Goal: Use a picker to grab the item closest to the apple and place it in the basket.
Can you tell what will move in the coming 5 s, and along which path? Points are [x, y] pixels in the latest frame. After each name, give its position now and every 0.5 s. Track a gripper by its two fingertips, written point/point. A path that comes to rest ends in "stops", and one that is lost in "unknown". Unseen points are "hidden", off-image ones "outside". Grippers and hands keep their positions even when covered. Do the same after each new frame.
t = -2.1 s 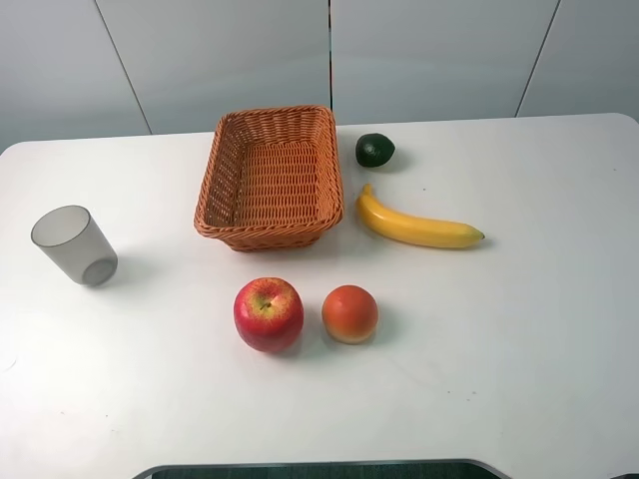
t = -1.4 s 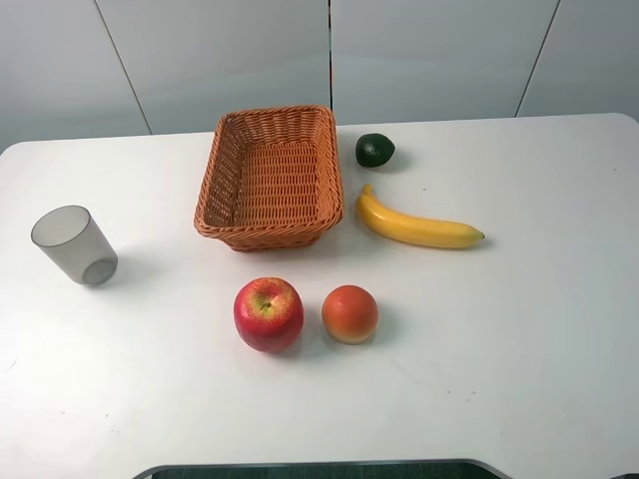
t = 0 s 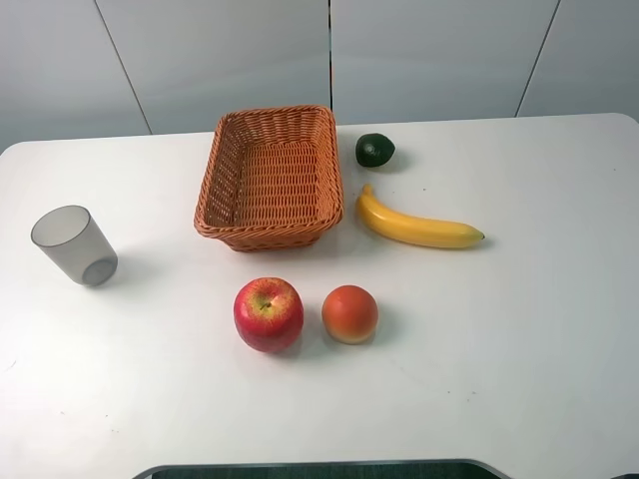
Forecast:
orange-red peach: [349, 314] [349, 314] [349, 314] [349, 314] [349, 314] [349, 314] [349, 314] [349, 314] [349, 314] [350, 313] [358, 272]
black robot gripper: outside outside [444, 303]/[496, 259] [364, 354]/[398, 291] [342, 352]/[369, 292] [339, 350]/[366, 293] [336, 348]/[363, 293] [336, 345]/[361, 294] [341, 337]/[360, 297] [342, 336]/[361, 296] [345, 290]/[373, 256]

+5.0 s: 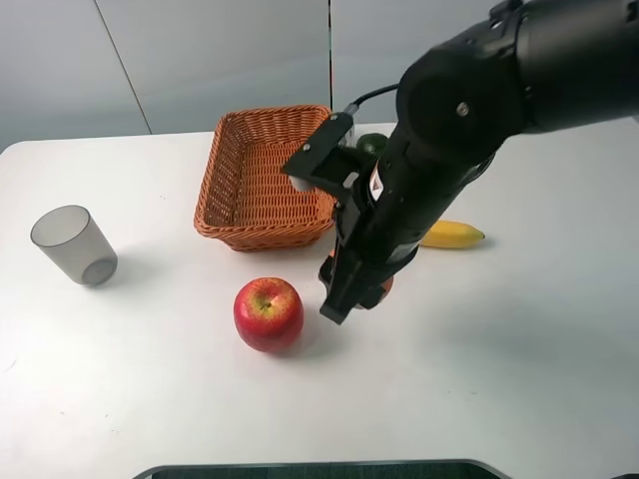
orange-red peach: [361, 278] [312, 191] [284, 151] [280, 151] [276, 150] [261, 152] [248, 152] stops
black robot gripper: [348, 296]/[375, 262] [291, 206]/[332, 179] [262, 164]/[305, 141] [262, 164]/[300, 141] [256, 164]/[302, 139] [251, 164]/[308, 136] [300, 168]/[367, 148] [414, 180]/[494, 171] [552, 197]/[637, 192] outside outside

